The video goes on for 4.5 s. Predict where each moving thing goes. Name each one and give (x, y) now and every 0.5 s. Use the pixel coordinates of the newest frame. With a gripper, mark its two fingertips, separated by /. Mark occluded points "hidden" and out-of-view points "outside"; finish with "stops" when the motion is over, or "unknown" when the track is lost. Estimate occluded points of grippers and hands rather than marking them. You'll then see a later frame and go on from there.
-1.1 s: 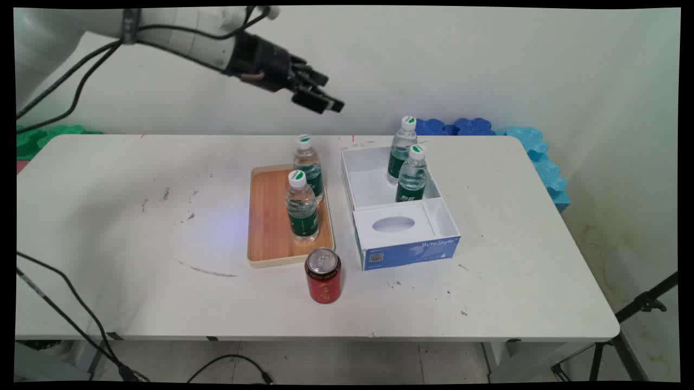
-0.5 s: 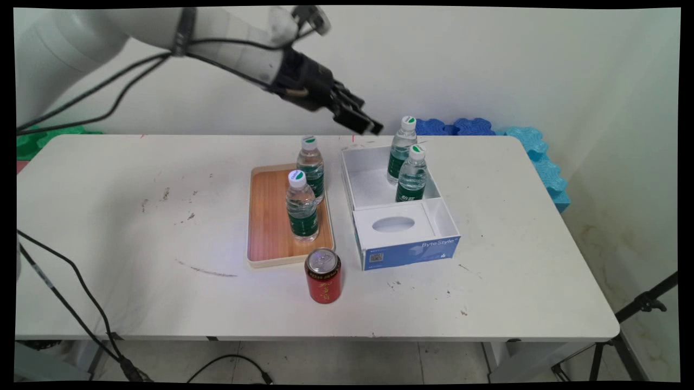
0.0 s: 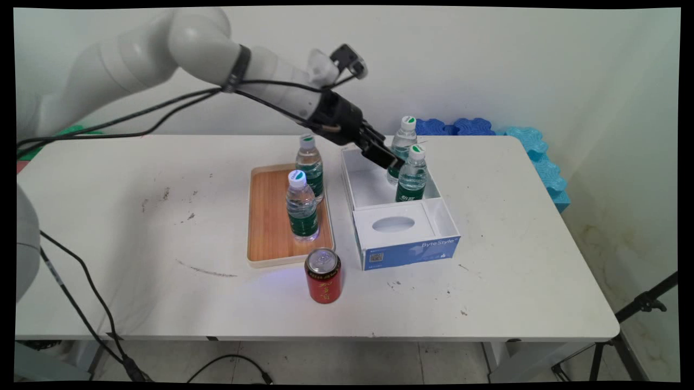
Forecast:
clear water bottle with green label: (412, 181) (412, 181) (414, 179) (414, 169) (384, 137) (342, 138) (299, 152) (255, 165) (253, 183) (263, 202)
black robot gripper: (401, 166)/(384, 141) (416, 178)/(400, 154) (422, 179)/(411, 162) (421, 166)/(411, 152) (388, 132)/(379, 117) (344, 133)/(337, 117) (298, 147)/(293, 131) (252, 161)/(249, 146) (251, 179)/(249, 163) (262, 197)/(259, 182)

